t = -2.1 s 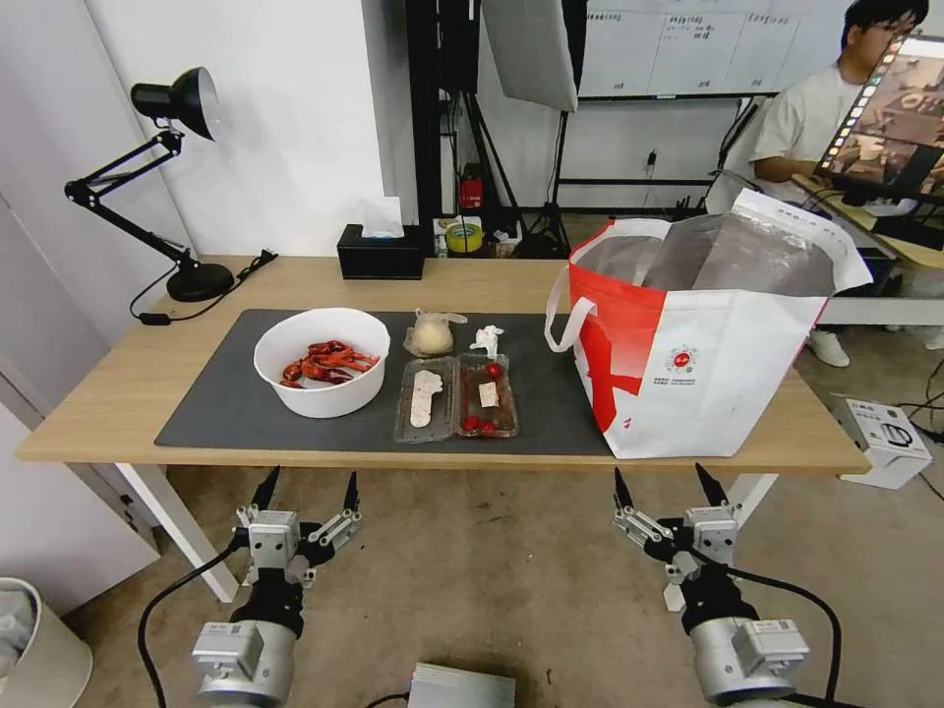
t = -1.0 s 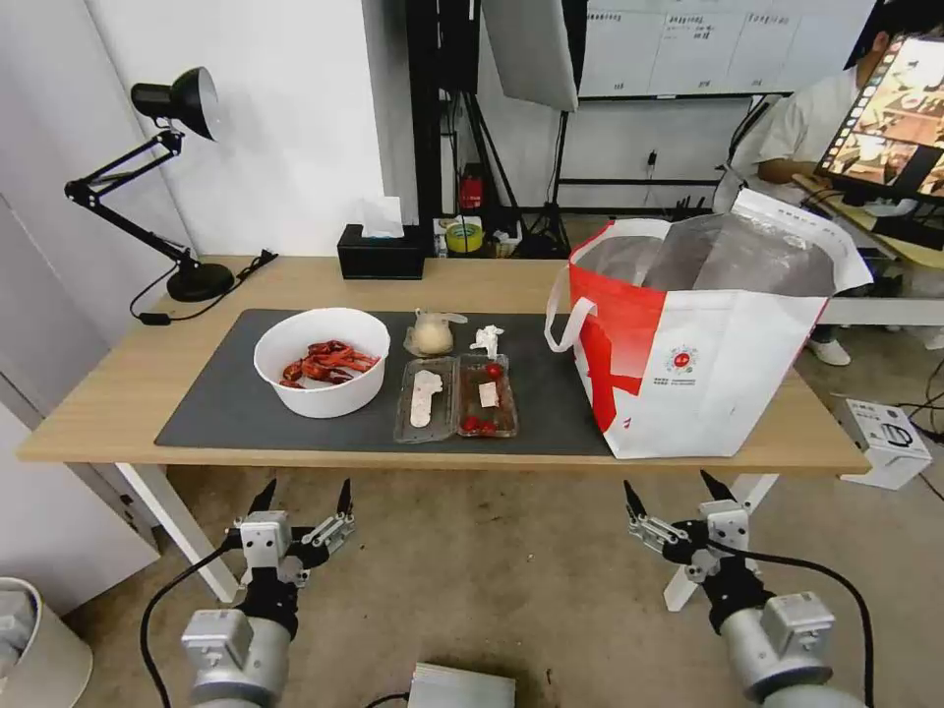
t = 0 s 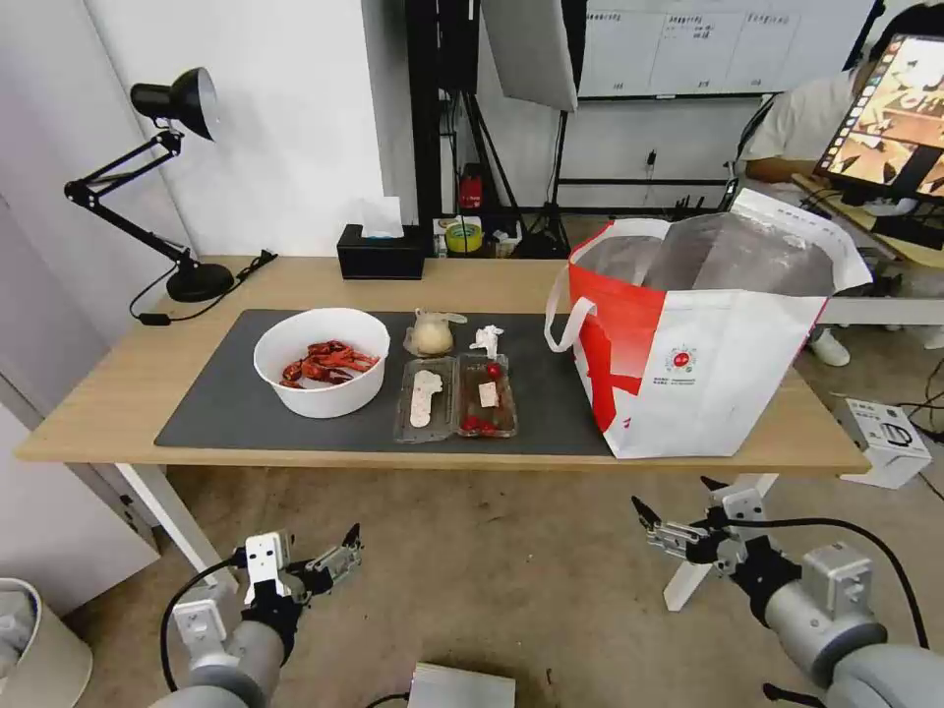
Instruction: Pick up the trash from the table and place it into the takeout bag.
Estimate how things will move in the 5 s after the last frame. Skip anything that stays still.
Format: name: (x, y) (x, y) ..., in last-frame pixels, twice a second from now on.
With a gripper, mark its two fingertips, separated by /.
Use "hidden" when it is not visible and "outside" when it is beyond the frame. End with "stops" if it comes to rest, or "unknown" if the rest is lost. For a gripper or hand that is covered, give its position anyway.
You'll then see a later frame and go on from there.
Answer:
robot's left gripper: (290, 541)/(358, 526) (294, 532)/(362, 516) (332, 514)/(388, 490) (368, 499)/(411, 466) (392, 479)/(430, 445) (413, 466)/(450, 432) (432, 459)/(470, 428) (441, 448)/(478, 416) stops

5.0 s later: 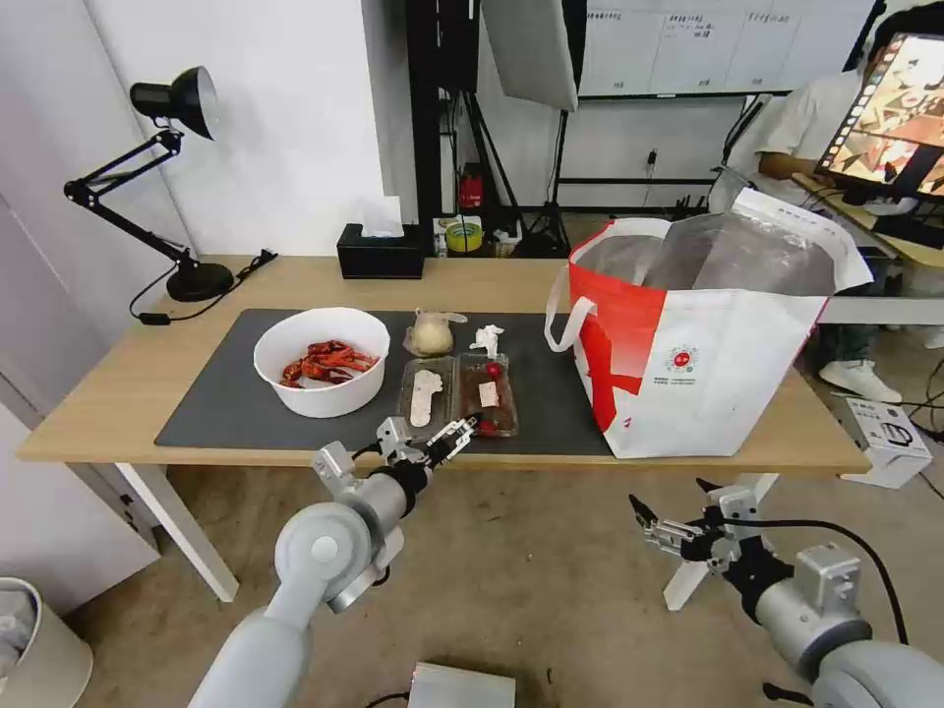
clear plastic clamshell box: (457, 398) (457, 398) (457, 389) (485, 392) stops
robot's left gripper: (445, 446)/(482, 414) (438, 442)/(473, 408) (433, 428)/(465, 391) (440, 409)/(475, 376) (443, 393)/(486, 369) (467, 361)/(499, 365) (486, 370)/(488, 371) (480, 391)/(480, 391) (478, 399)/(478, 399) (477, 404)/(477, 404) (476, 408)/(477, 409)
robot's right gripper: (700, 483)/(632, 499) (700, 485)/(632, 501) (698, 486)/(630, 502) (699, 485)/(630, 502) (703, 485)/(634, 502) (708, 485)/(638, 502) (705, 484)/(636, 501) (687, 478)/(622, 489) (639, 440)/(593, 436) (612, 407)/(580, 392) (583, 395)/(549, 377)

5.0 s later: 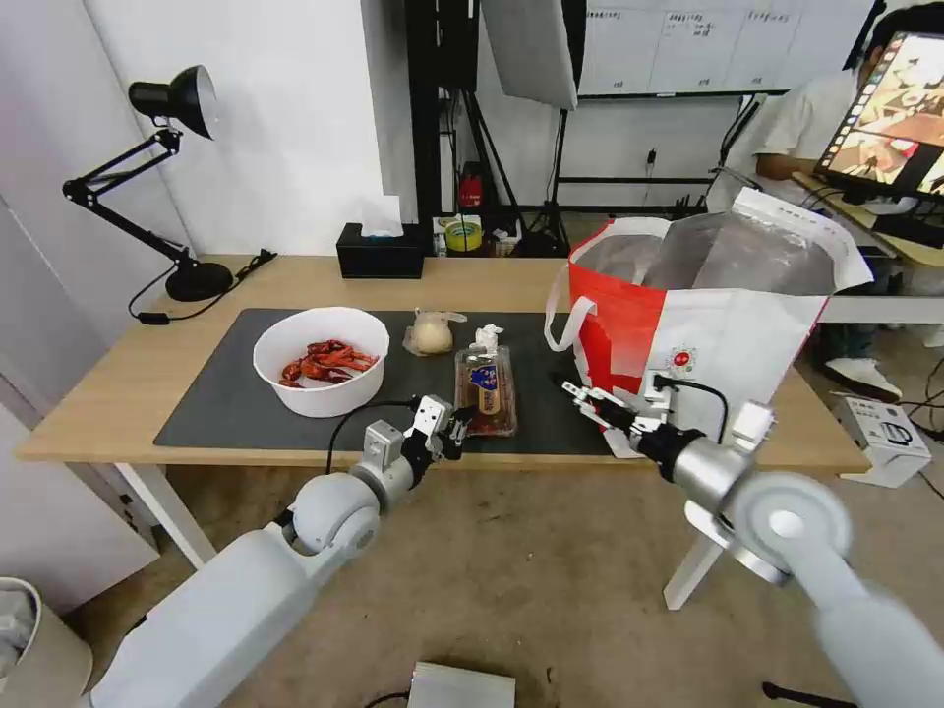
clear plastic clamshell box: (485, 391) (485, 391) (484, 391) (483, 391) (482, 391) (482, 391) (481, 391) (479, 391) (475, 392) (471, 392) (483, 363)
robot's left gripper: (476, 408)/(477, 409) (476, 408)/(476, 409) (476, 409)/(476, 409) (469, 409)/(470, 409) (469, 409)/(469, 409) (471, 408)/(471, 408) (468, 409)/(468, 409) (466, 408)/(466, 408) (464, 407)/(464, 407) (453, 404)/(453, 404) (399, 404)/(400, 404)
robot's right gripper: (583, 395)/(549, 377) (556, 389)/(518, 370) (533, 390)/(495, 370) (518, 389)/(477, 370) (506, 386)/(463, 368) (506, 387)/(462, 370) (502, 390)/(458, 373) (497, 396)/(461, 382) (484, 392)/(474, 388) (481, 391)/(481, 391) (469, 386)/(468, 386)

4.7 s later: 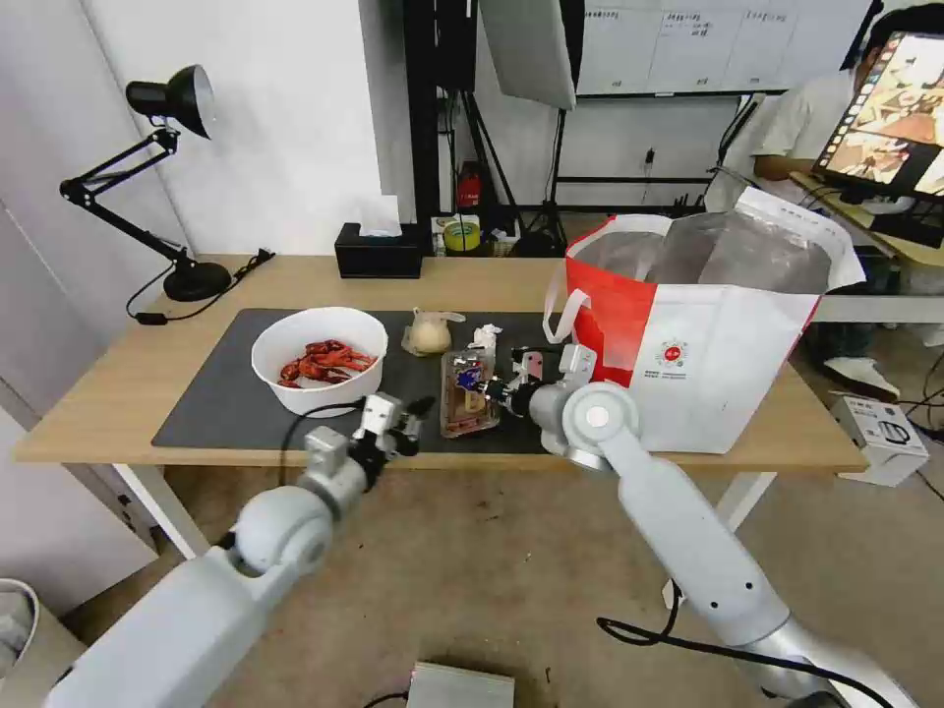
clear plastic clamshell box: (469, 392) (492, 343) (515, 293) (552, 236) (659, 191) (720, 200) (719, 224) (703, 245) (686, 266) hidden hidden
robot's left gripper: (429, 398)/(429, 398) (381, 404)/(391, 407) (334, 419)/(379, 430) (326, 427)/(387, 443) (345, 431)/(405, 447) (355, 429)/(415, 446) stops
robot's right gripper: (475, 389)/(475, 389) (470, 380)/(470, 380) (496, 354)/(496, 354) (562, 209)/(561, 209) (687, 171)/(687, 171) (743, 191)/(743, 190) (732, 224)/(732, 224) (724, 247)/(724, 247) (725, 270)/(720, 266) (737, 275)/(710, 254) (731, 242)/(694, 210)

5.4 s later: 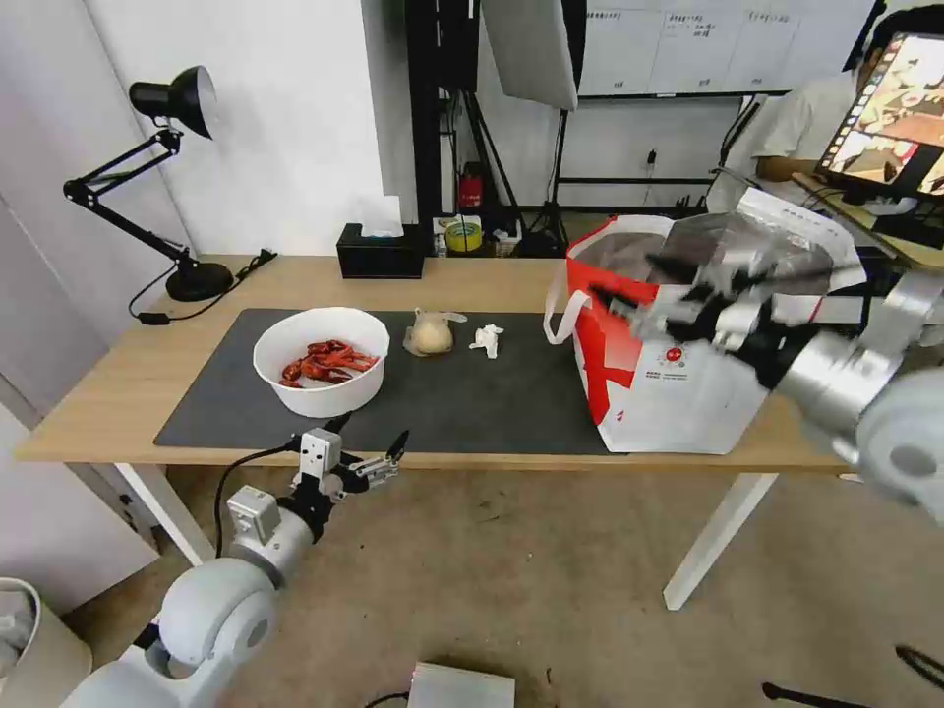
robot's left gripper: (351, 418)/(411, 437) (339, 413)/(399, 432) (336, 420)/(396, 440) (328, 423)/(387, 442) (327, 428)/(386, 448) (327, 432)/(386, 452) (321, 436)/(380, 455) (320, 436)/(380, 455) (314, 441)/(375, 460) stops
robot's right gripper: (669, 227)/(615, 243) (610, 378)/(560, 406) (629, 425)/(577, 444) (630, 448)/(578, 464) (628, 449)/(576, 466) (623, 451)/(571, 468) (581, 428)/(531, 448) (532, 383)/(482, 399) (493, 355)/(441, 366) (516, 345)/(463, 351) (518, 335)/(465, 340)

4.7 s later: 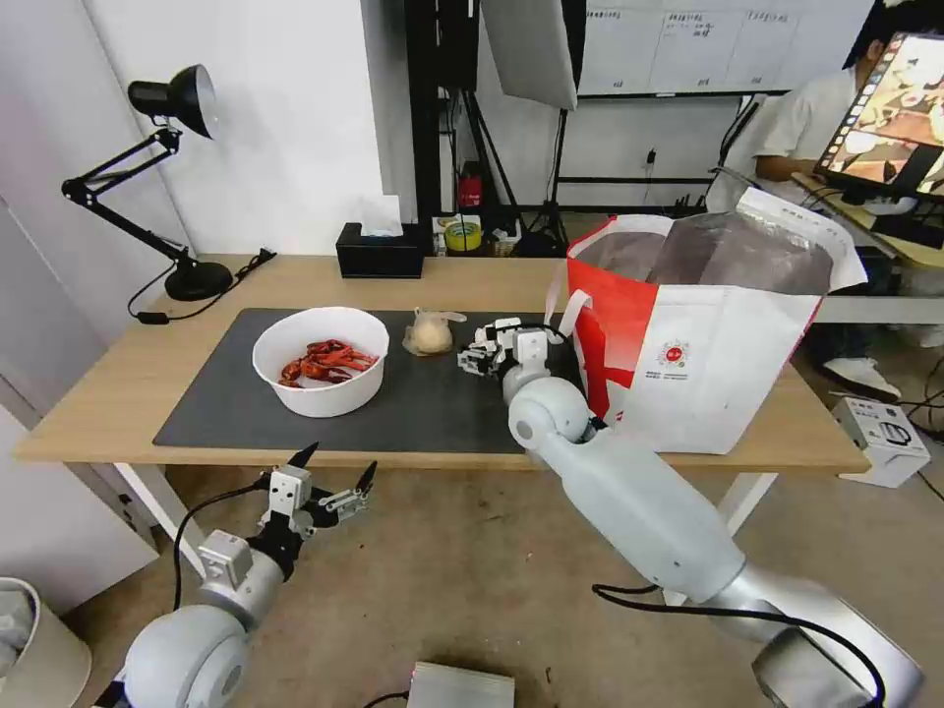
robot's right gripper: (517, 341)/(464, 347) (518, 338)/(465, 342) (520, 335)/(468, 336) (520, 334)/(469, 335) (519, 330)/(468, 332) (518, 324)/(468, 329) (519, 324)/(469, 330) (520, 327)/(471, 336) stops

